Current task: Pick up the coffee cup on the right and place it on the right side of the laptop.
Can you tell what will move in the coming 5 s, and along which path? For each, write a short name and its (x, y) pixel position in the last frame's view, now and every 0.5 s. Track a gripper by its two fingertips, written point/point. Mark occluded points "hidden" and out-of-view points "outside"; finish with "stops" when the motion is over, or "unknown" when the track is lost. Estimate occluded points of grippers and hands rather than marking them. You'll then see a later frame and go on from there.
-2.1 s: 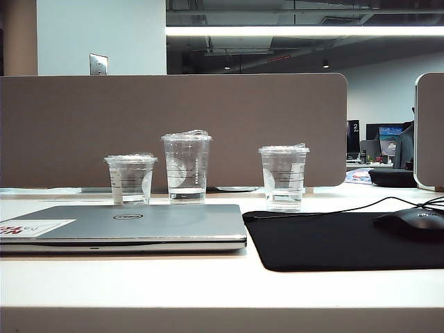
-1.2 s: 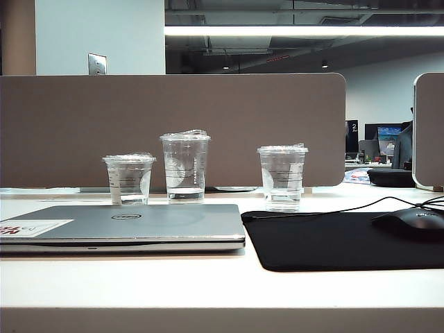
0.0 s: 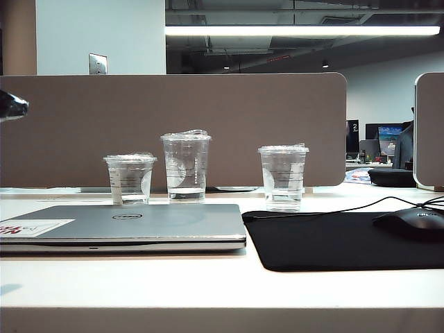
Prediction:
clear plastic lidded cup: (284, 178) (284, 178) (284, 178) (284, 178) (283, 178) (282, 178) (281, 178) (281, 178) (284, 166) (291, 138) (311, 140)
robot's right gripper: (443, 28)/outside (334, 119)/(374, 127) (290, 171)/(322, 173) (277, 185)/(307, 186) (267, 197)/(297, 197) (267, 190)/(297, 190) (267, 194)/(295, 193) (271, 193)/(291, 193) (268, 174)/(288, 176) (278, 153)/(298, 156) (295, 158)/(318, 162)

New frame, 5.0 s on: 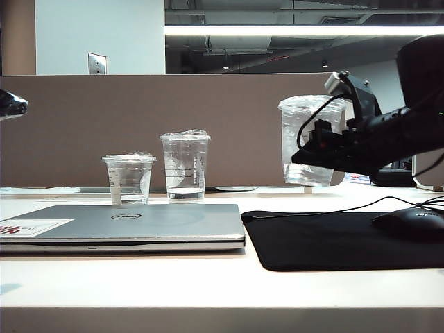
clear plastic lidded cup: (311, 140) (290, 153) (276, 165) (276, 182) stops
robot's left gripper: (9, 105)/(9, 105) (9, 105)/(9, 105) (9, 105)/(9, 105) (9, 105)/(9, 105) (9, 105)/(9, 105) (9, 105)/(9, 105) (9, 105)/(9, 105) outside outside outside outside
robot's right gripper: (295, 158)/(318, 162) (258, 175)/(282, 179) (262, 185)/(287, 186) (262, 205)/(287, 204) (257, 208)/(292, 206) (263, 205)/(303, 204) (292, 182)/(336, 184) (333, 136)/(333, 136) (354, 63)/(354, 63) (377, 40)/(377, 40) (382, 57)/(382, 57)

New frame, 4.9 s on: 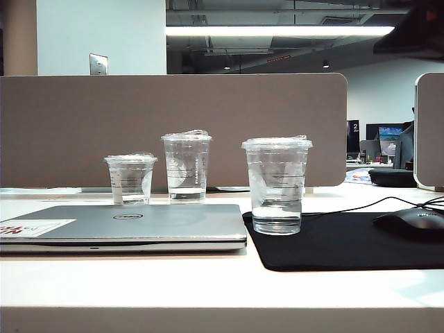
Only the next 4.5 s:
robot's right gripper: (381, 45)/(381, 45) (384, 60)/(384, 60) (384, 66)/(384, 66) (403, 72)/(403, 72) outside outside outside outside stops

